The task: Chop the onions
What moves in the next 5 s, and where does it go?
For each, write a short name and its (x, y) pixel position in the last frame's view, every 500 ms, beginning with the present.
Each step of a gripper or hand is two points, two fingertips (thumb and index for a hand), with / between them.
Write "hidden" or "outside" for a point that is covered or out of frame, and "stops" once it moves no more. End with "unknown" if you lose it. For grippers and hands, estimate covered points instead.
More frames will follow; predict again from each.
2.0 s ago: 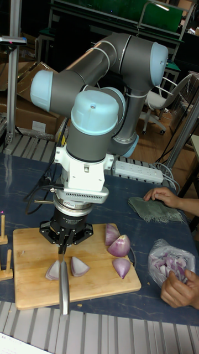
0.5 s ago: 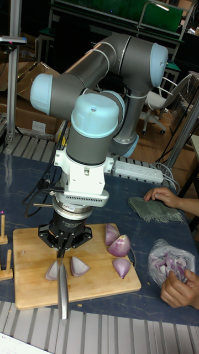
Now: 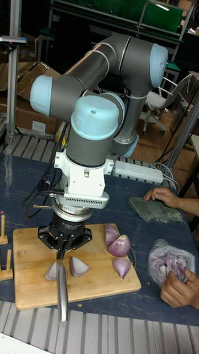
steel kitchen knife: (61, 272) (61, 274) (60, 276) (61, 274) (64, 271) (72, 267) (79, 263) (85, 261) (87, 262) (88, 263) (88, 264)
layered red onion wedge: (52, 272) (52, 272) (52, 274) (51, 284) (51, 290) stops
pale red onion wedge: (62, 271) (62, 271) (63, 273) (63, 283) (63, 289) stops
black two-finger gripper: (58, 259)/(62, 259) (58, 262)/(61, 262) (58, 263)/(61, 263) (58, 261)/(61, 261) (60, 258)/(64, 259) (67, 255)/(70, 255) (74, 252)/(77, 251) (78, 250)/(81, 249) (80, 251)/(83, 249) (81, 253)/(84, 251) (81, 254)/(84, 252)
hand on the left: (186, 270)/(171, 271) (186, 270)/(171, 271) (186, 271)/(171, 272) (186, 271)/(171, 272) (184, 270)/(170, 270) (178, 267)/(167, 268) (172, 265)/(164, 265) (170, 265)/(164, 266) (176, 269)/(169, 272) (178, 271)/(171, 274) (178, 272)/(171, 275)

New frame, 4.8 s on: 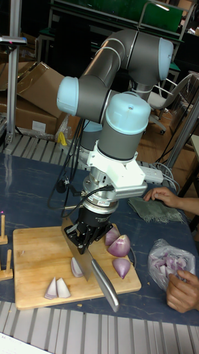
steel kitchen knife: (88, 265) (89, 263) (89, 263) (90, 264) (90, 265) (91, 266) (91, 268) (90, 270) (85, 268) (74, 259) (62, 252)
purple red onion slice: (76, 268) (76, 268) (77, 268) (77, 268) (77, 268) (77, 268) (77, 269) (77, 269) (76, 272) (75, 276) (74, 280)
red onion slice: (80, 267) (80, 267) (80, 267) (80, 267) (80, 267) (80, 267) hidden hidden hidden hidden (81, 273)
black two-finger gripper: (81, 254)/(84, 253) (81, 253)/(84, 252) (81, 254)/(84, 252) (82, 254)/(85, 253) (83, 256)/(85, 254) (83, 257)/(86, 255) (83, 259)/(86, 258) (82, 261)/(85, 260) (77, 259)/(80, 258) (66, 250)/(68, 249) (54, 243)/(57, 242)
hand on the left: (178, 272)/(171, 275) (178, 272)/(171, 275) (178, 272)/(171, 275) (178, 272)/(171, 275) (178, 272)/(171, 275) (178, 272)/(171, 275) (178, 272)/(171, 275) (178, 272)/(171, 275) (178, 272)/(171, 275) (178, 272)/(170, 275) (170, 269)/(162, 273)

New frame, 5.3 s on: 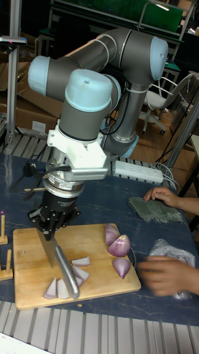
steel kitchen knife: (55, 252) (53, 252) (51, 253) (52, 255) (53, 257) (53, 257) (53, 258) (52, 258) (51, 257) stops
purple red onion slice: (75, 280) (74, 279) (74, 277) (77, 276) (83, 275) (84, 275) (85, 275) (86, 275) (88, 275) stops
red onion slice: (81, 273) (82, 272) (82, 270) (89, 269) (99, 268) (99, 267) stops
black two-finger gripper: (47, 241)/(50, 240) (47, 241)/(50, 240) (46, 241)/(49, 241) (47, 242)/(50, 242) (49, 244)/(52, 244) (49, 244)/(52, 244) (48, 244)/(52, 244) (48, 244)/(51, 244) (47, 244)/(50, 244) stops
hand on the left: (146, 259)/(137, 265) (124, 262)/(116, 268) (97, 267)/(89, 272) (91, 268)/(84, 273) (99, 269)/(94, 273) (96, 270)/(91, 273) (94, 270)/(87, 274) (91, 271)/(84, 275) (104, 274)/(97, 275) (109, 276)/(103, 276) (102, 276)/(95, 277)

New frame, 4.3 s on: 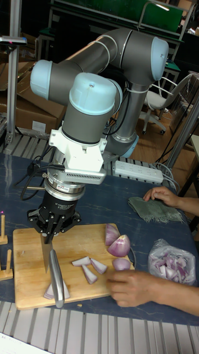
steel kitchen knife: (50, 257) (50, 257) (50, 257) (50, 257) (49, 258) (49, 258) (49, 259) (49, 260) (49, 261) stops
layered red onion wedge: (51, 289) (51, 289) (51, 289) (51, 289) (51, 289) (51, 289) (51, 289) (53, 289) (56, 288) (58, 287) (65, 277)
pale red onion wedge: (63, 290) (63, 290) (63, 290) (63, 290) (63, 290) (63, 290) (63, 290) (64, 289) (65, 287) (65, 286) hidden
purple red onion slice: (90, 275) (88, 275) (87, 275) (86, 276) (83, 277) (84, 276) (84, 275) stops
black two-finger gripper: (46, 244)/(49, 244) (46, 244)/(49, 244) (46, 244)/(49, 244) (46, 244)/(49, 244) (45, 244)/(49, 244) (45, 245)/(49, 245) (45, 246)/(49, 246) (45, 246)/(49, 246) (46, 247)/(49, 247) stops
hand on the left: (112, 276)/(106, 276) (105, 276)/(98, 277) (97, 276)/(90, 278) (92, 276)/(84, 279) (87, 275)/(78, 282) (87, 275)/(79, 279) (88, 275)/(80, 276) (83, 278)/(75, 278) (75, 282)/(65, 283) (68, 286)/(58, 288) (74, 277)/(64, 276)

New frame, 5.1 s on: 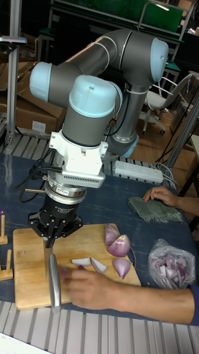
hand on the left: (75, 276)/(65, 274) (77, 278)/(68, 276) (80, 281)/(71, 279) (88, 277)/(81, 276) (91, 275)/(85, 273) (93, 275)/(87, 270) (83, 276)/(72, 273) (74, 276)/(60, 275) (73, 274)/(61, 275) (72, 272)/(61, 275) (71, 273)/(61, 274)

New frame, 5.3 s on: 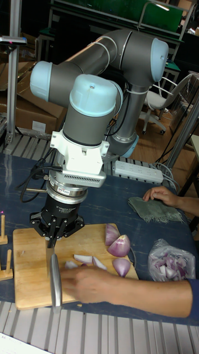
steel kitchen knife: (52, 262) (51, 262) (49, 262) (49, 262) stops
pale red onion wedge: (72, 270) (70, 272) (68, 273) (68, 273) (68, 274) stops
purple red onion slice: (87, 273) (87, 273) (87, 273) (87, 273) (87, 273) (87, 273) hidden hidden (87, 273) (87, 271) (86, 269)
thin red onion slice: (84, 259) (84, 259) (84, 259) hidden hidden hidden hidden (76, 273) stops
black two-finger gripper: (49, 248)/(52, 248) (48, 248)/(51, 248) (47, 248)/(50, 248) (46, 248)/(49, 248) (45, 248)/(49, 248) stops
hand on the left: (71, 274)/(60, 273) (71, 273)/(62, 274) (73, 271)/(64, 274) (76, 266)/(68, 267) (80, 260)/(71, 259) (82, 259)/(73, 256) (81, 266)/(74, 262) (84, 270)/(77, 268) (89, 270)/(82, 271) (89, 270)/(82, 269) (89, 270)/(82, 268)

